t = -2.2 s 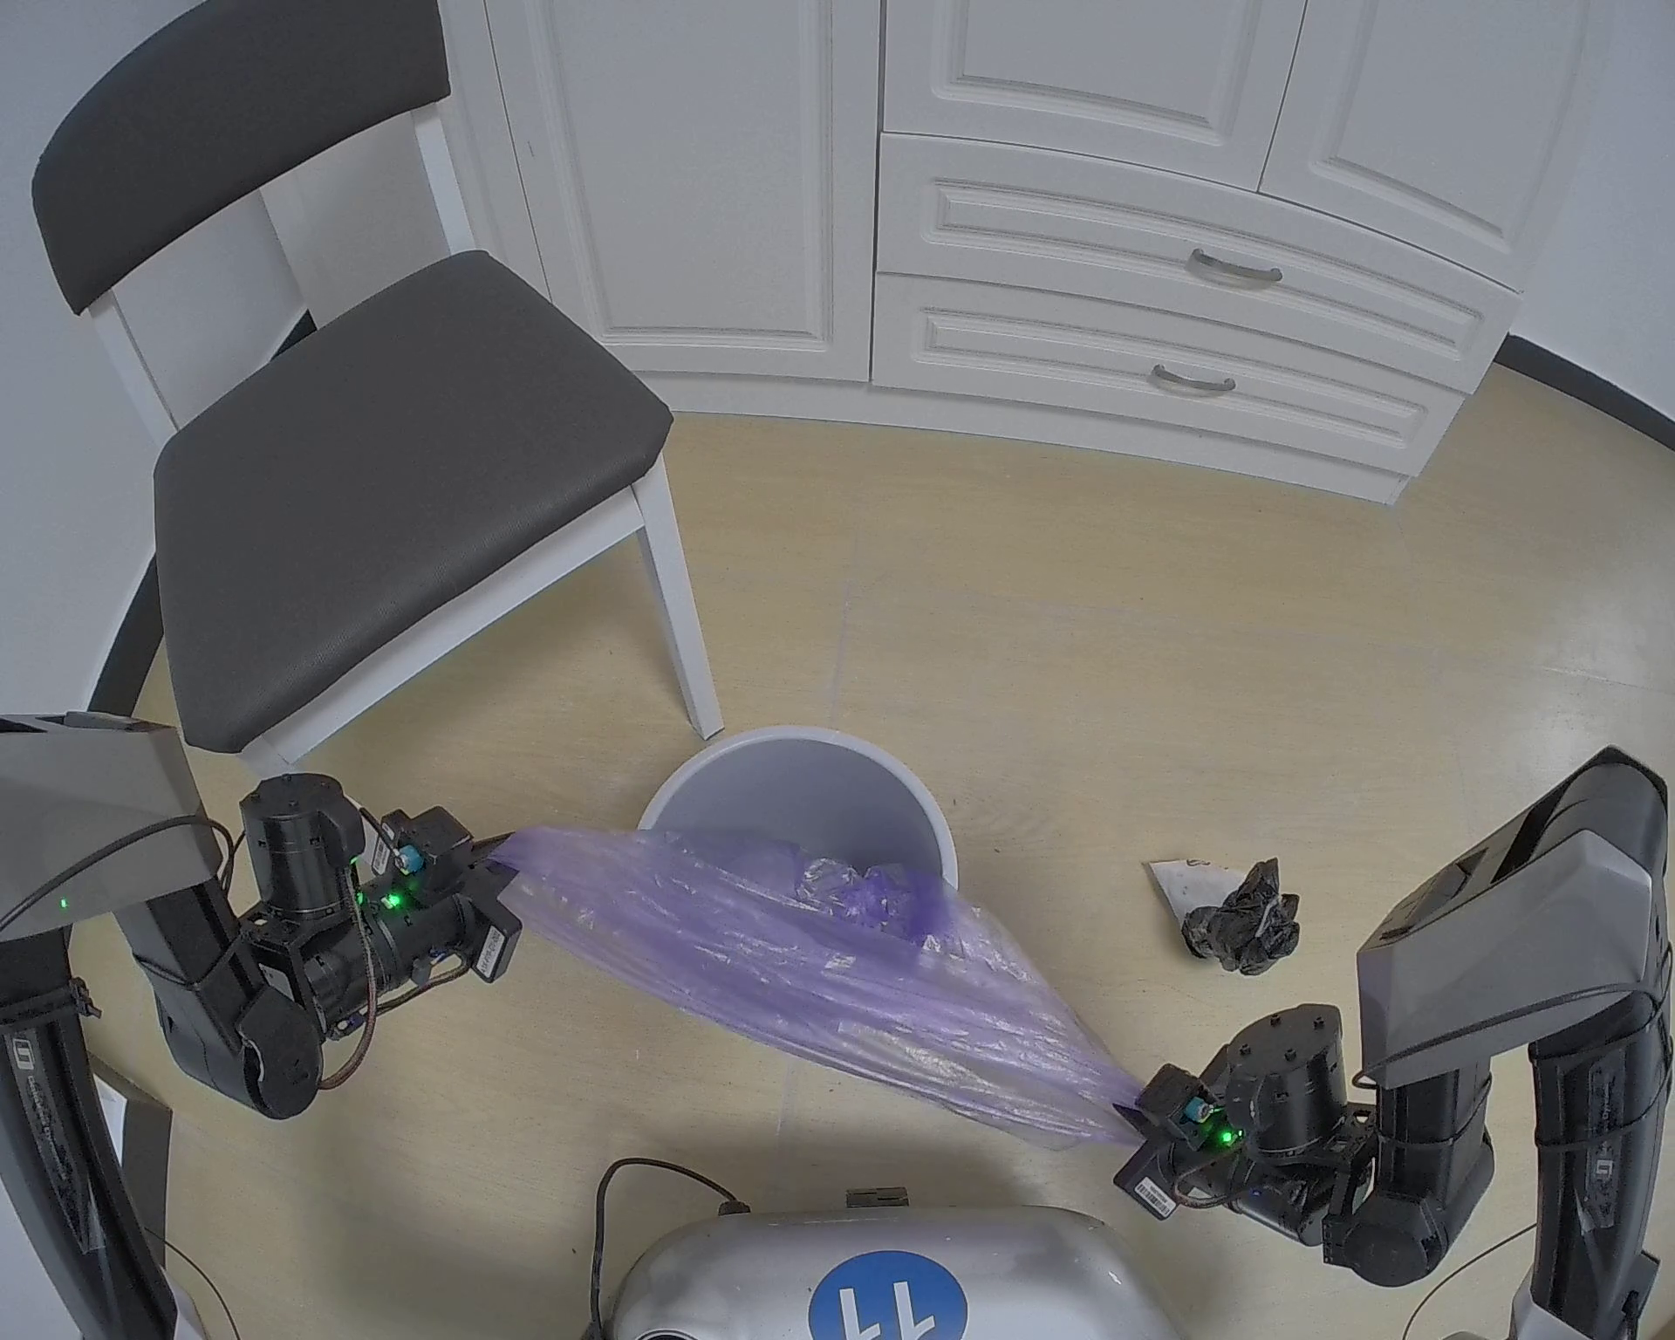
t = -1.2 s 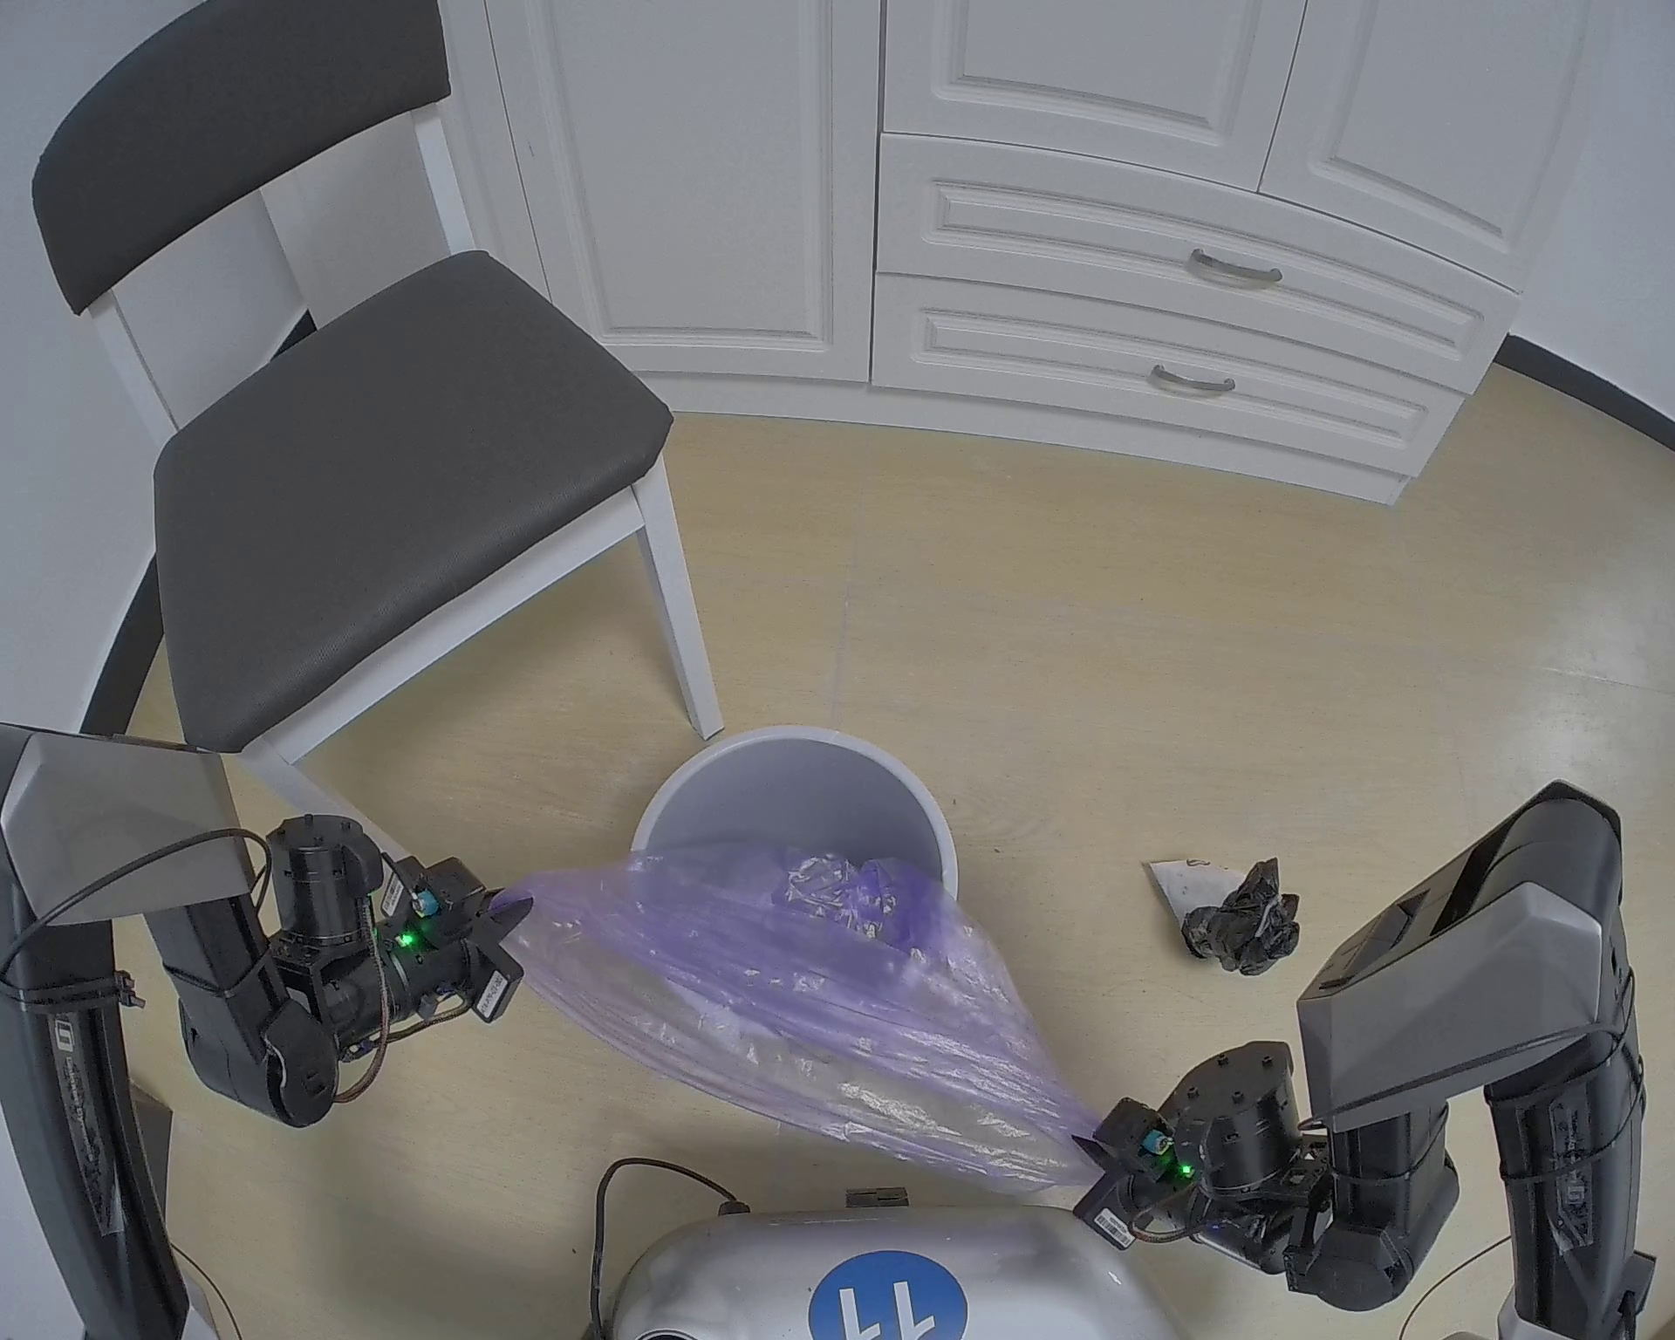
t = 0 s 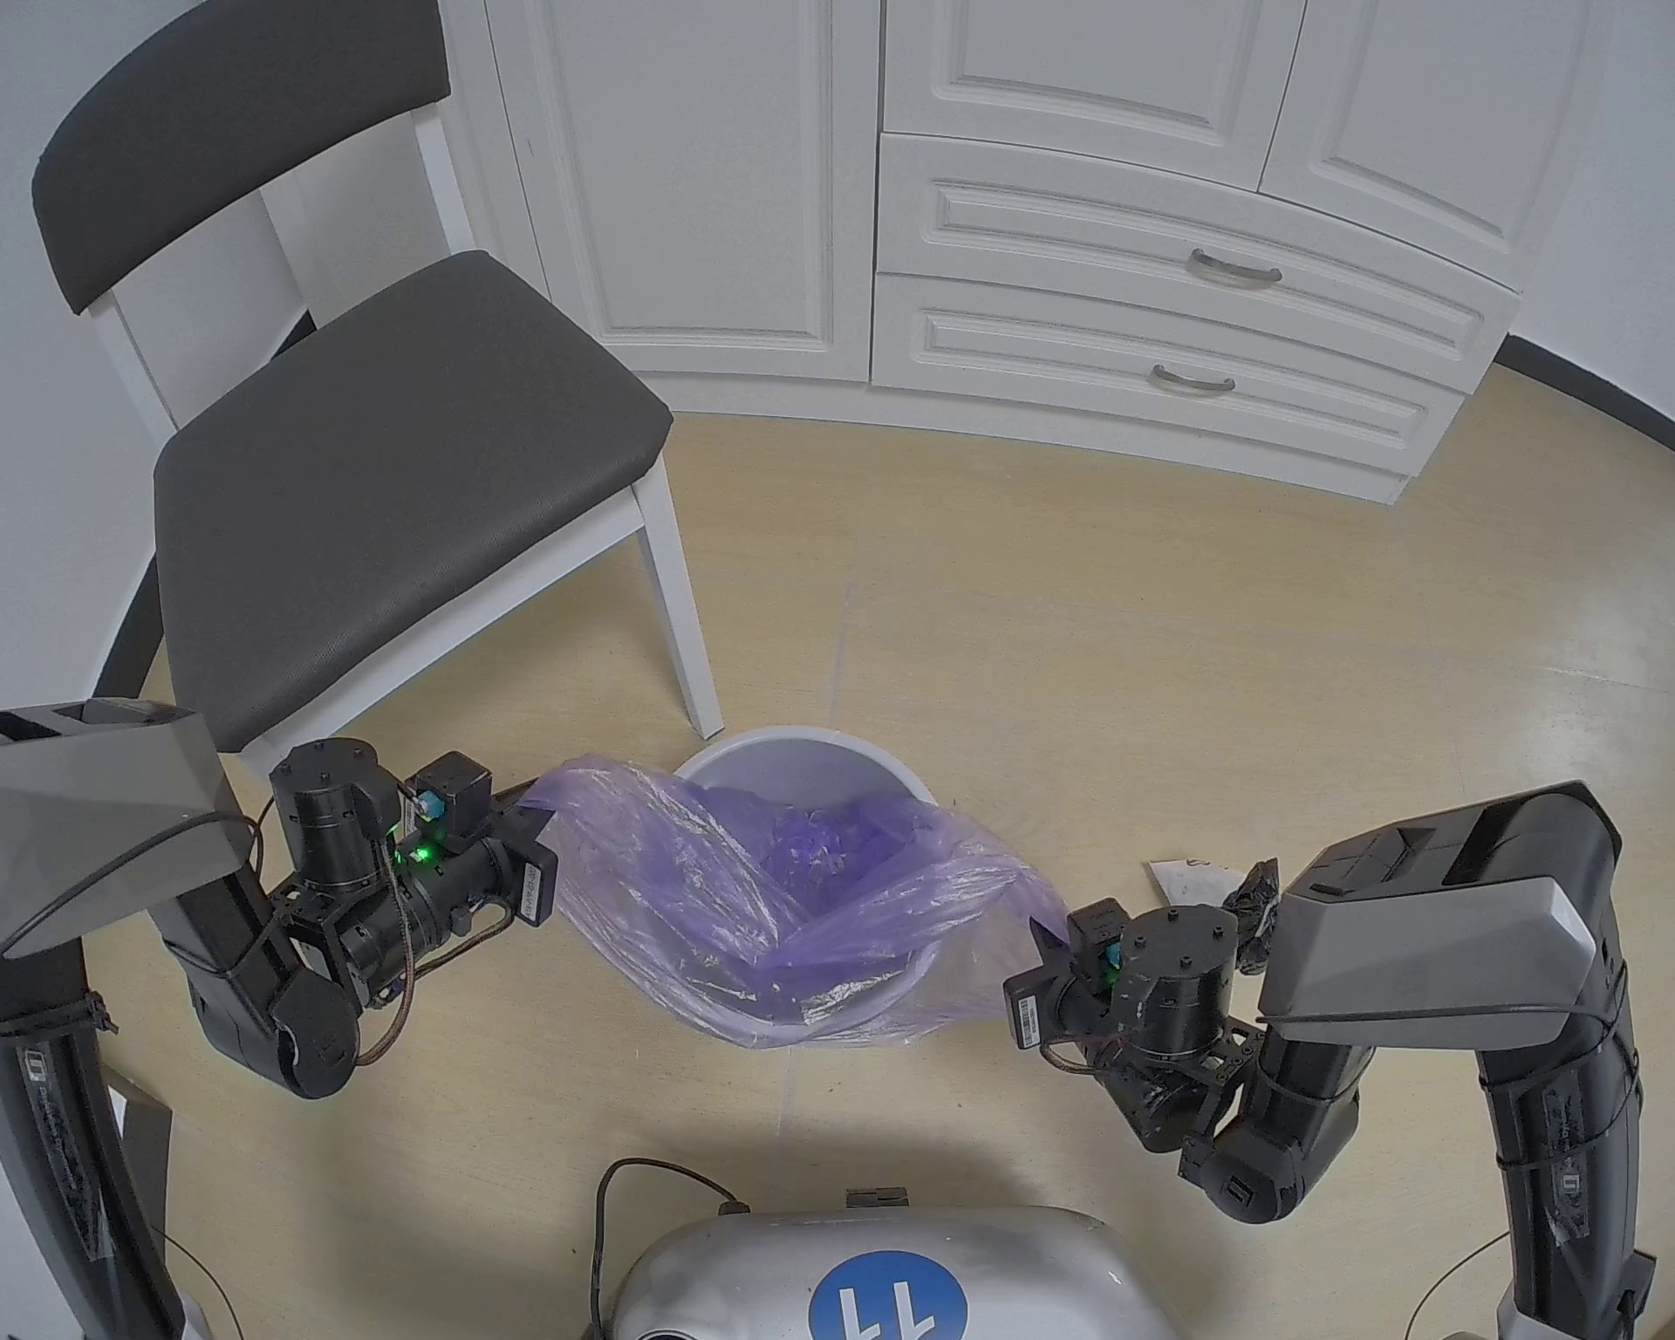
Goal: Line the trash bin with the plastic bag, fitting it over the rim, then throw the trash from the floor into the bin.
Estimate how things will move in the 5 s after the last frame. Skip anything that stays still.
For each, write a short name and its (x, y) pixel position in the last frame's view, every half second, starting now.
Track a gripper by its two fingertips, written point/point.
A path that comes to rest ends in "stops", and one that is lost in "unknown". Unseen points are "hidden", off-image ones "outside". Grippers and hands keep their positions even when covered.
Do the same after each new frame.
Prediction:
robot's left gripper: (547, 785)/(554, 789) (539, 785)/(545, 787) (540, 800)/(546, 802) (541, 799)/(546, 801) (537, 791)/(543, 793) (537, 805)/(543, 807) (529, 801)/(553, 809) (525, 812)/(610, 880) (452, 805)/(550, 854) (388, 729)/(512, 763) (343, 618)/(470, 645)
robot's right gripper: (1041, 922)/(1048, 919) (1066, 923)/(1072, 921) (1082, 938)/(1088, 935) (1003, 984)/(1108, 932) (1080, 1007)/(1149, 954) (1127, 981)/(1191, 932) (1103, 887)/(1206, 842) (1013, 891)/(1139, 822) (1020, 898)/(1144, 809) (974, 901)/(1085, 749) (833, 941)/(935, 786)

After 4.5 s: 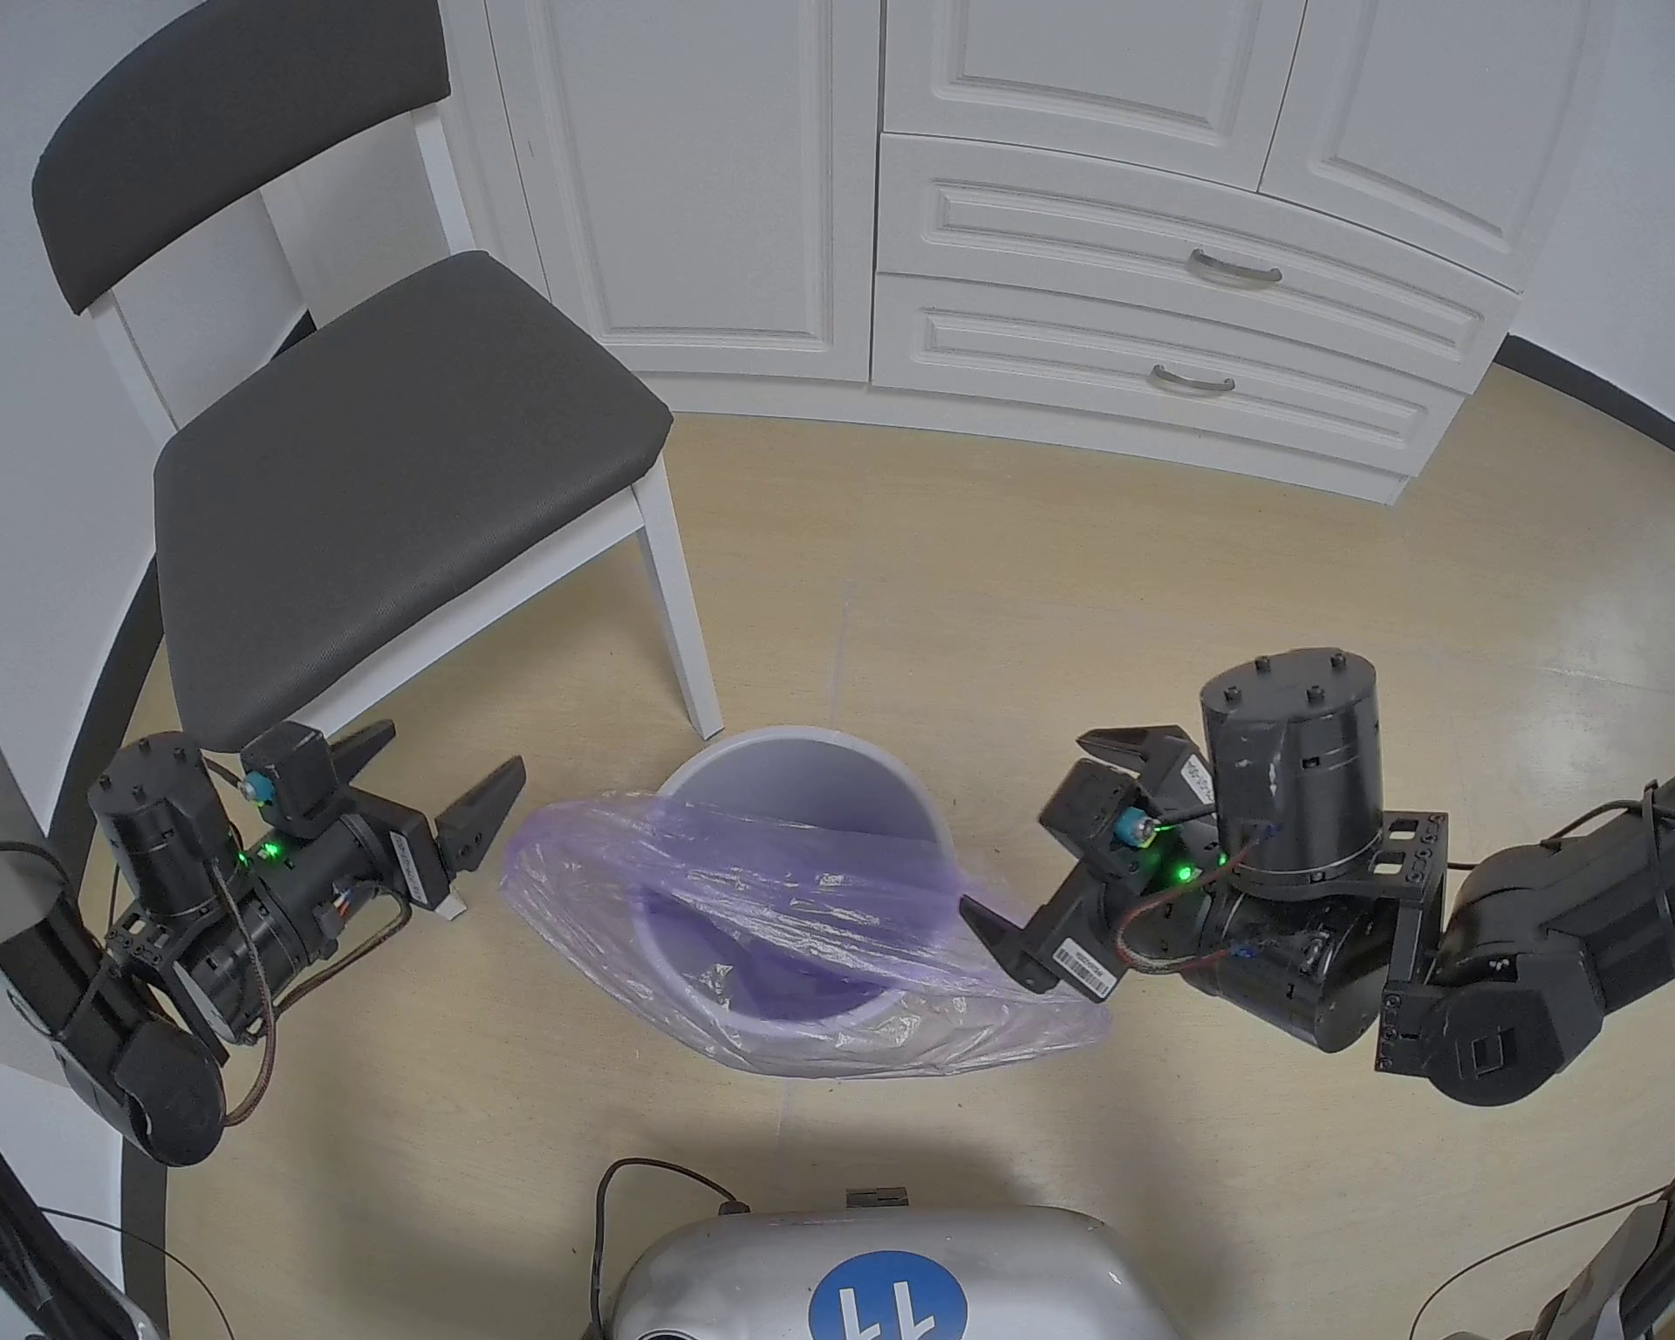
purple plastic bag: (803, 934) (803, 934) (803, 934) (803, 934) (804, 914) (805, 880) (807, 852) stops
robot's left gripper: (388, 729)/(512, 763) (343, 618)/(470, 645) (348, 629)/(471, 653) (331, 645)/(453, 669) (329, 649)/(449, 671) (333, 659)/(453, 683) (340, 671)/(460, 696) (342, 670)/(463, 696) (346, 681)/(467, 708) (410, 715)/(535, 770) (483, 739)/(618, 817)
robot's right gripper: (974, 901)/(1085, 749) (833, 941)/(935, 786) (822, 1009)/(902, 860) (804, 1002)/(878, 868) (790, 956)/(842, 876) (812, 801)/(817, 796) (872, 644)/(878, 641) (874, 646)/(886, 641) (766, 709)/(884, 627) (890, 710)/(1060, 644) (1036, 671)/(1211, 604)

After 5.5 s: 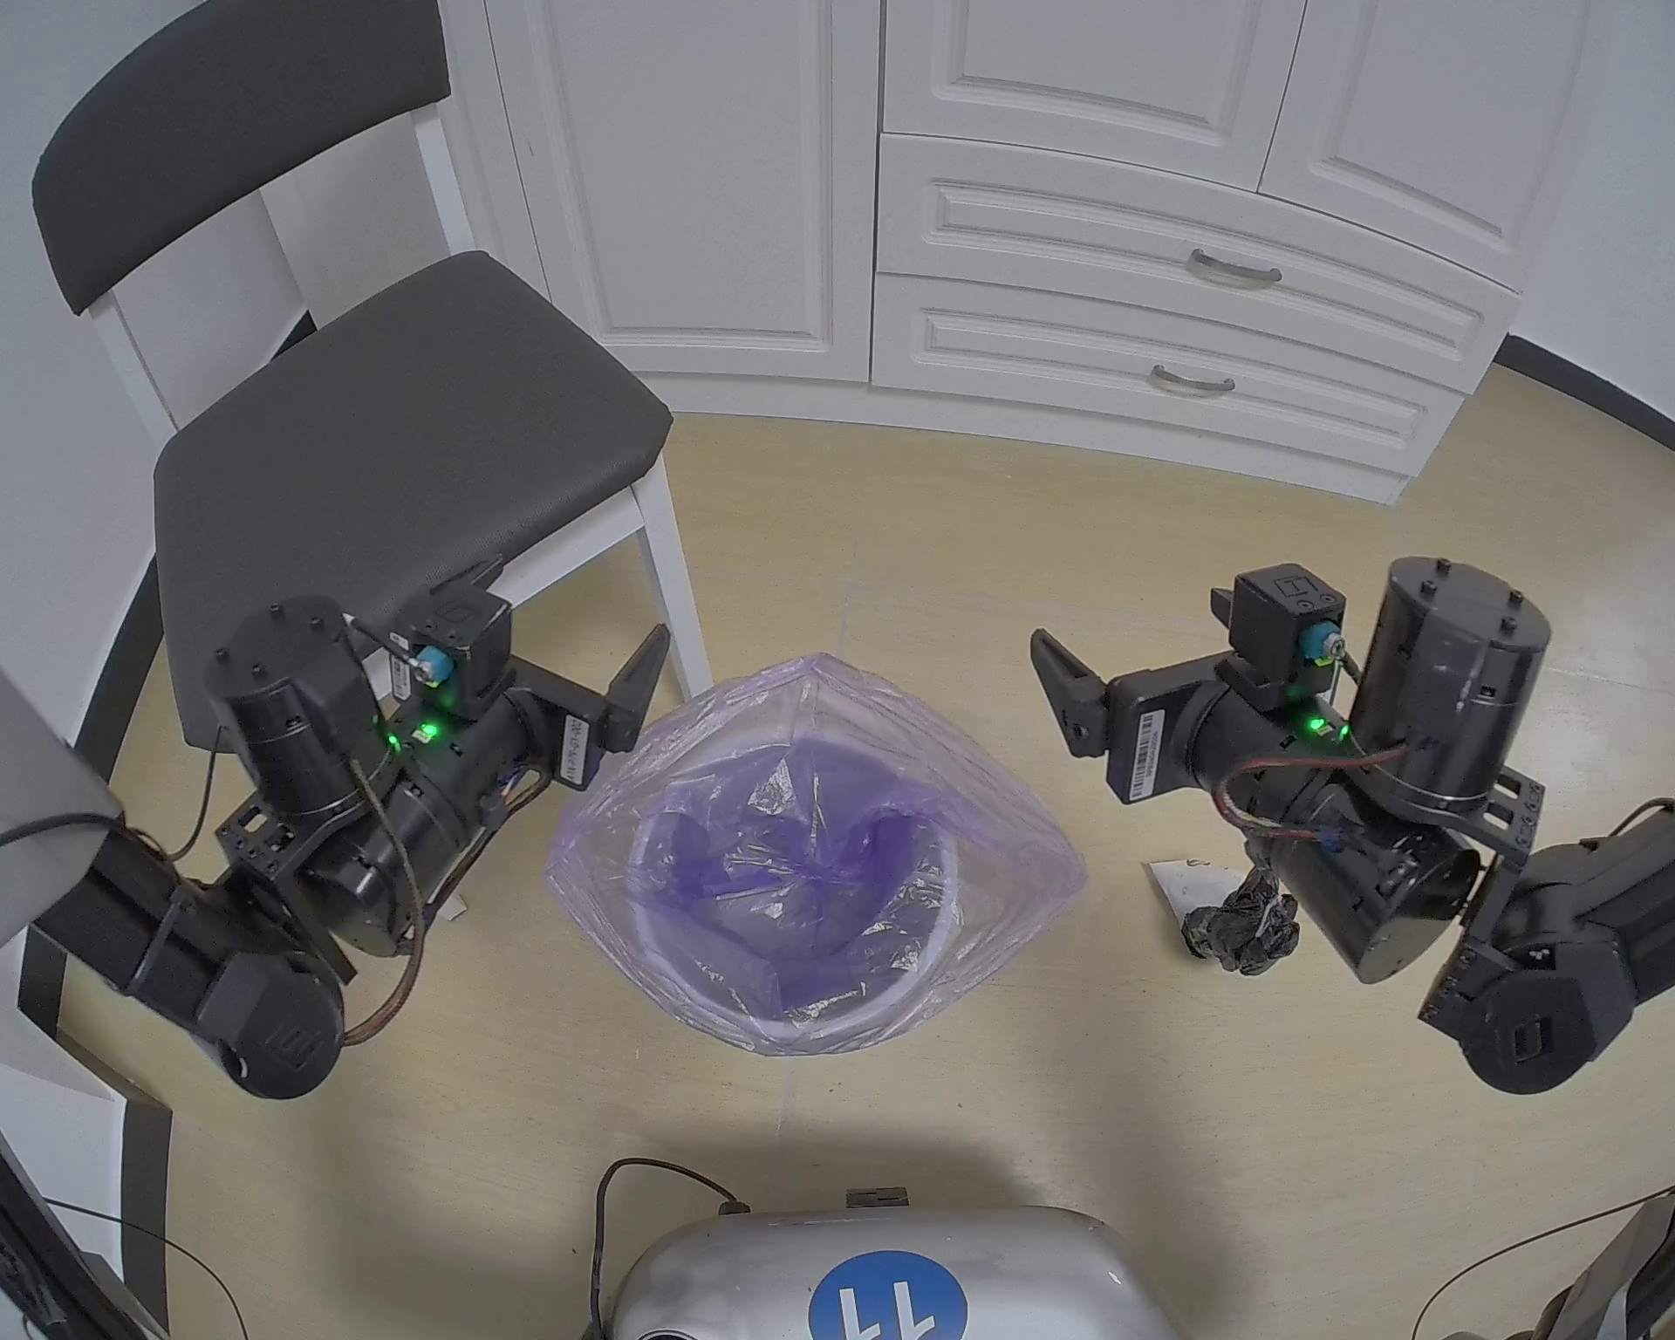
purple plastic bag: (809, 858) (809, 858) (809, 858) (809, 858) (804, 863) (800, 870) (798, 887) (798, 910) (796, 919) stops
robot's left gripper: (498, 568)/(655, 633) (546, 714)/(688, 741) (518, 743)/(650, 746) (524, 766)/(651, 765) (531, 775)/(652, 768) (521, 777)/(638, 766) (515, 815)/(628, 805) (515, 855)/(627, 854) (496, 827)/(608, 821) (470, 806)/(591, 814) (454, 777)/(577, 789)
robot's right gripper: (1044, 640)/(1213, 601) (967, 733)/(1118, 727) (928, 776)/(1053, 825) (940, 773)/(1054, 829) (932, 775)/(1039, 836) (930, 764)/(1031, 829) (939, 768)/(1035, 835) (937, 800)/(1032, 863) (960, 768)/(1063, 826) (1028, 929)/(1154, 913) (933, 1021)/(1061, 1004)

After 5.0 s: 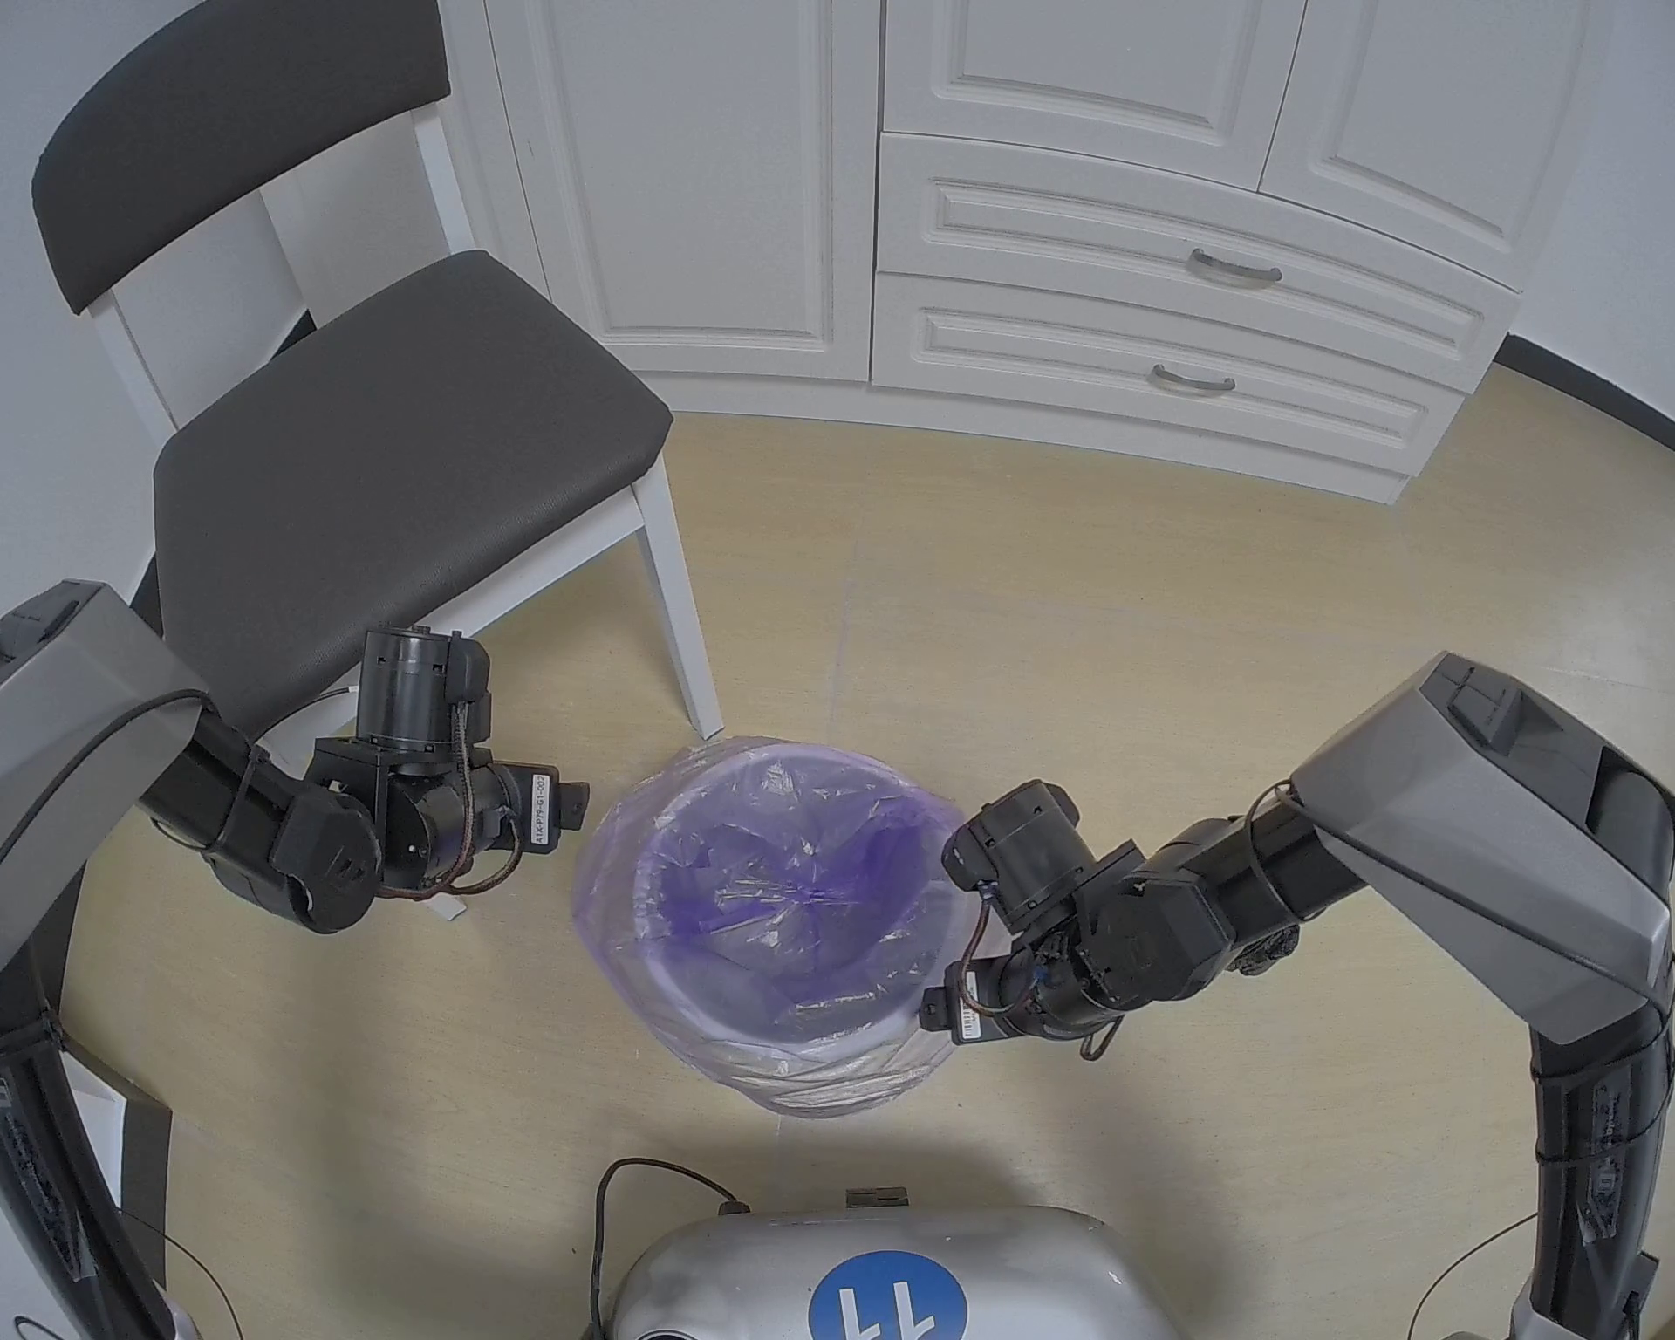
purple plastic bag: (788, 921) (754, 882) (772, 874) (772, 843) stops
light gray trash bin: (798, 900) (759, 861) (785, 851) (788, 819) stops
robot's left gripper: (454, 777)/(577, 789) (454, 780)/(578, 793) (465, 794)/(590, 809) (491, 840)/(615, 869) (547, 898)/(667, 938) (566, 934)/(682, 975) (580, 950)/(691, 984) (582, 957)/(692, 991) (585, 956)/(695, 991) (588, 953)/(698, 987) (584, 937)/(696, 970)
robot's right gripper: (933, 1021)/(1061, 1004) (906, 938)/(1027, 958) (939, 913)/(1053, 936) (950, 851)/(1052, 896) (972, 854)/(1073, 898) (1008, 804)/(1110, 851) (1005, 822)/(1107, 865) (1003, 855)/(1111, 890) (961, 853)/(1075, 888) (939, 886)/(1046, 923) (972, 931)/(1081, 952)

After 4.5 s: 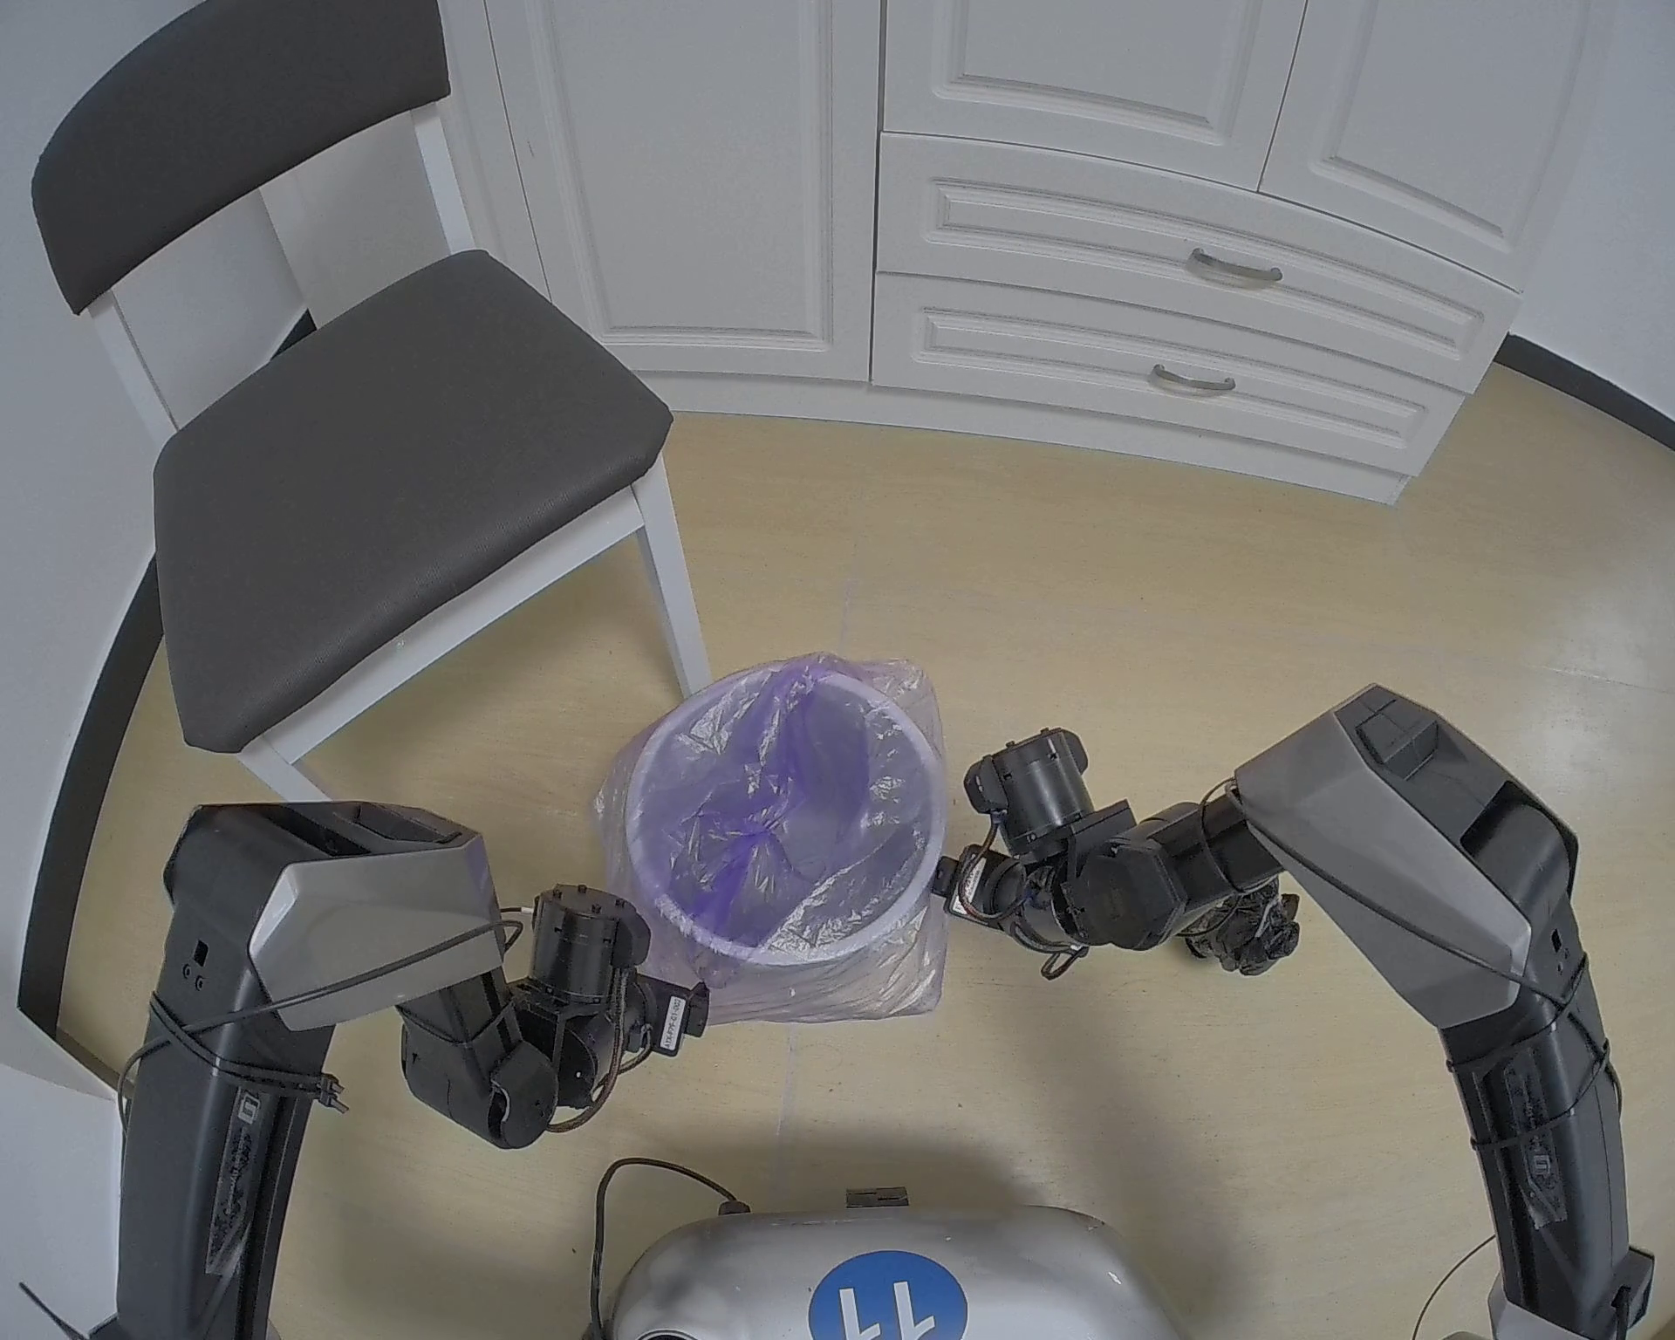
robot's left gripper: (588, 953)/(698, 987) (584, 937)/(696, 970) (580, 930)/(693, 966) (577, 914)/(693, 958) (572, 899)/(689, 945) (571, 897)/(688, 942) (574, 903)/(691, 949) (575, 906)/(692, 952) (577, 897)/(694, 944) (576, 895)/(695, 944) (580, 909)/(699, 963)
robot's right gripper: (939, 886)/(1046, 923) (972, 931)/(1081, 952) (1009, 964)/(1124, 947) (1023, 1073)/(1084, 960) (921, 1067)/(979, 948) (880, 1032)/(943, 921) (856, 1004)/(920, 910) (889, 959)/(893, 954) (898, 983)/(902, 979) (895, 987)/(920, 960) (921, 1038)/(996, 952)

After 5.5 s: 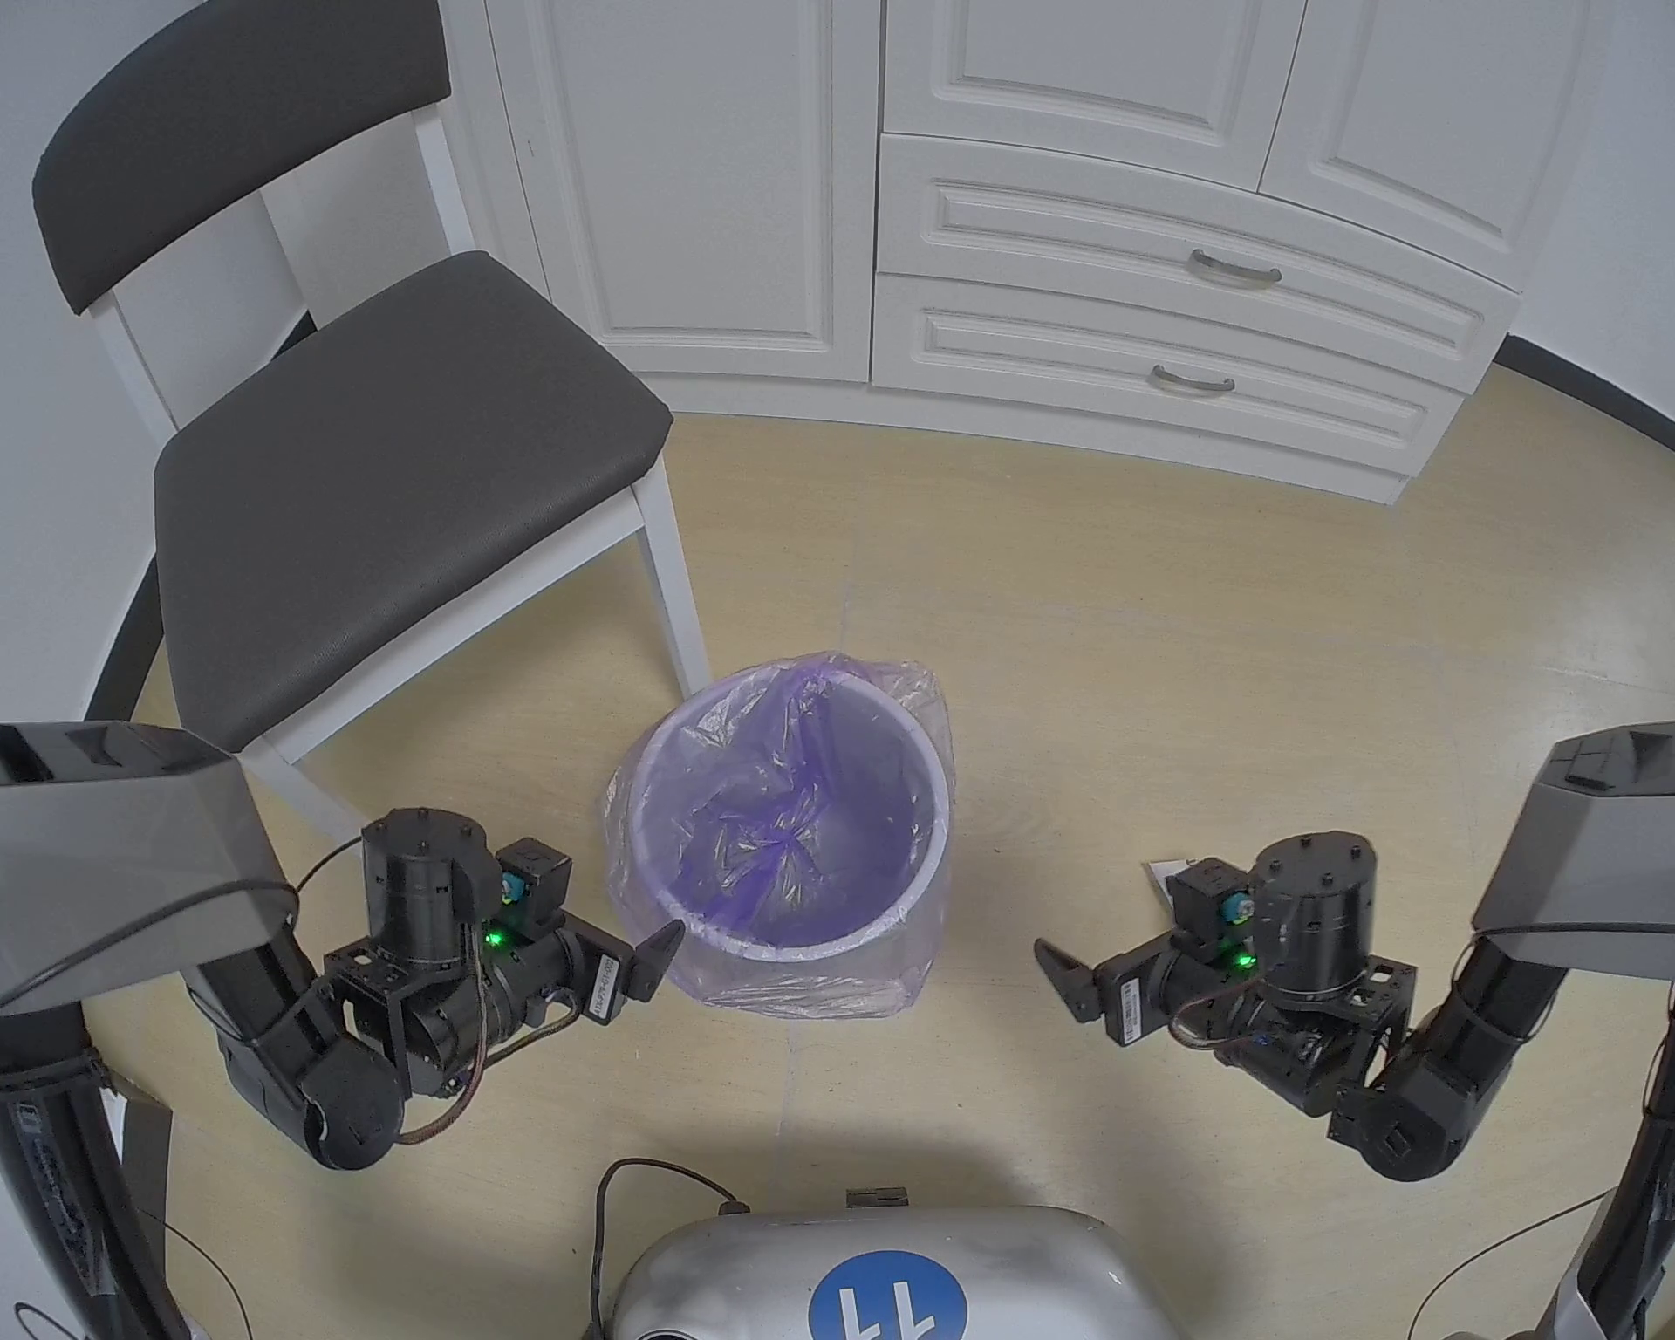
robot's left gripper: (550, 862)/(674, 925) (613, 696)/(746, 757) (676, 741)/(789, 816) (589, 741)/(702, 807) (502, 759)/(627, 790) (461, 825)/(582, 833) (488, 782)/(614, 796) (568, 703)/(696, 721) (591, 719)/(712, 737) (519, 692)/(637, 698) (504, 710)/(621, 712)
robot's right gripper: (1044, 948)/(1167, 887) (1115, 866)/(1243, 822) (1159, 841)/(1287, 796) (1171, 834)/(1299, 790) (1174, 835)/(1301, 790) (1171, 846)/(1298, 800) (1167, 851)/(1293, 804) stops

